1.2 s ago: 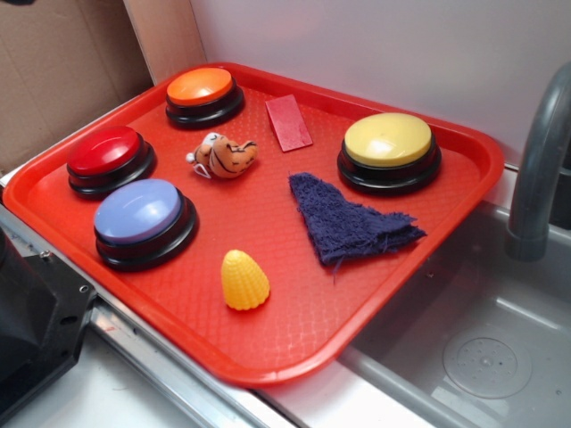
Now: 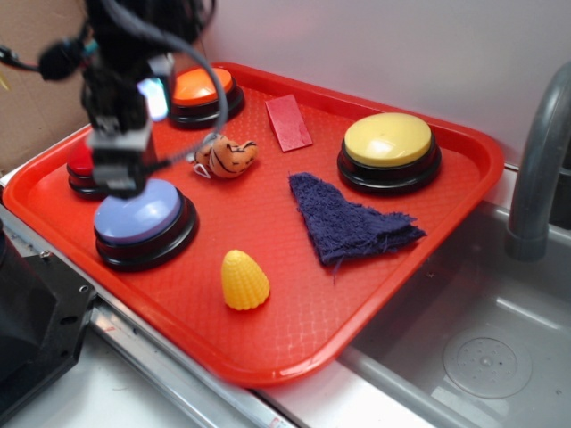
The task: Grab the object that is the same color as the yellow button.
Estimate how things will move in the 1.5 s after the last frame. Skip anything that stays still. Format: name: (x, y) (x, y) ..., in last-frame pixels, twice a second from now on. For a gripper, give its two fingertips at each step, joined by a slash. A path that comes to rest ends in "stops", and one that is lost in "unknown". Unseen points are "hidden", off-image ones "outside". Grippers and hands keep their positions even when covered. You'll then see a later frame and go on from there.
robot's right gripper: (168, 128)/(147, 187) (208, 221)/(179, 284) (244, 265)/(224, 334) (242, 273)/(232, 324)

